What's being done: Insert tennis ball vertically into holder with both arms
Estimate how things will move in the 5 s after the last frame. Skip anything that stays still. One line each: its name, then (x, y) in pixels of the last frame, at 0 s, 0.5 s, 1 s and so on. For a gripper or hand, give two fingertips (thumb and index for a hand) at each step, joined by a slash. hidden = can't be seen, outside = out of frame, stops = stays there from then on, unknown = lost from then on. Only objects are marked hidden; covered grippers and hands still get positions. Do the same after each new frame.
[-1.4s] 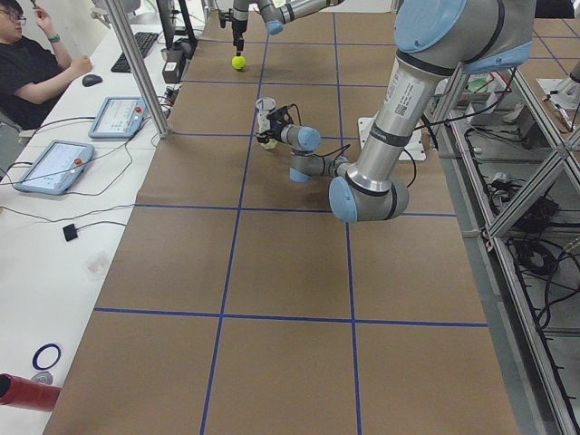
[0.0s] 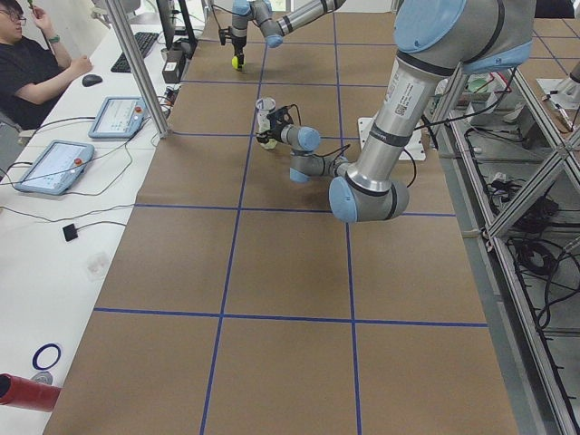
yellow tennis ball: (238, 63) (234, 58) (230, 54) (226, 62) (224, 73) (239, 80) (253, 86) (259, 92) (262, 96) (263, 99) (264, 102)
robot's right gripper: (240, 69)/(237, 58) (240, 70)/(237, 60) (234, 63)/(232, 55) (219, 63)/(220, 57) (222, 79)/(225, 76) (233, 85)/(237, 81) (250, 92)/(254, 87) (256, 98)/(259, 93) (259, 100)/(262, 94) (260, 98)/(264, 90) (261, 96)/(265, 89)

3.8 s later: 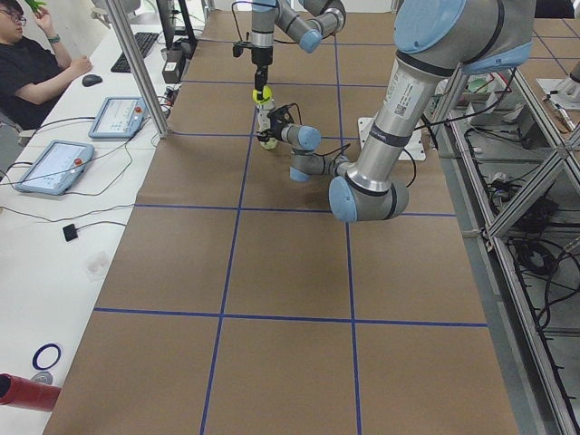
yellow tennis ball: (262, 95) (263, 98) (264, 101) (265, 104) (265, 114) (266, 124) stops
robot's left gripper: (258, 132)/(274, 123) (258, 132)/(274, 123) (258, 132)/(274, 122) (258, 132)/(274, 123) (258, 132)/(274, 123) (258, 133)/(274, 123) (257, 133)/(273, 123) (257, 132)/(273, 123) (259, 135)/(275, 126) (269, 149)/(286, 139) (263, 153)/(281, 142)
robot's right gripper: (259, 100)/(261, 95) (259, 99)/(263, 92) (261, 96)/(264, 89) (262, 96)/(264, 92) (263, 96)/(263, 96) (267, 101)/(267, 101) (266, 100)/(267, 99) (263, 94)/(266, 87) (260, 87)/(264, 81) (255, 77)/(260, 72) (253, 61)/(259, 57)

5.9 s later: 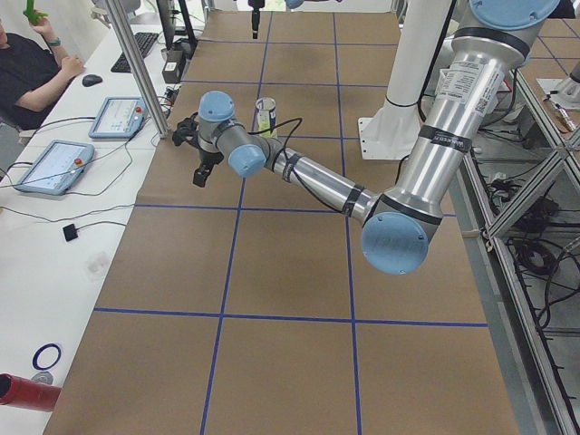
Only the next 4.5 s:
hand on the left: (76, 57)/(83, 65) (47, 46)/(53, 47) (20, 36)/(23, 29) (10, 25)/(13, 19) (2, 15)/(4, 9) (1, 14)/(3, 8) outside outside outside (24, 10)/(33, 9)
robot's left gripper: (205, 182)/(219, 162) (195, 217)/(206, 193) (201, 272)/(214, 243) (212, 328)/(223, 294) (222, 321)/(227, 287) (232, 311)/(237, 279) stops
robot's right gripper: (255, 41)/(256, 35) (260, 19)/(257, 11) (276, 9)/(272, 1) (290, 12)/(288, 3) (295, 12)/(293, 4) (296, 12)/(294, 5) (295, 8)/(294, 1) (293, 4)/outside stops

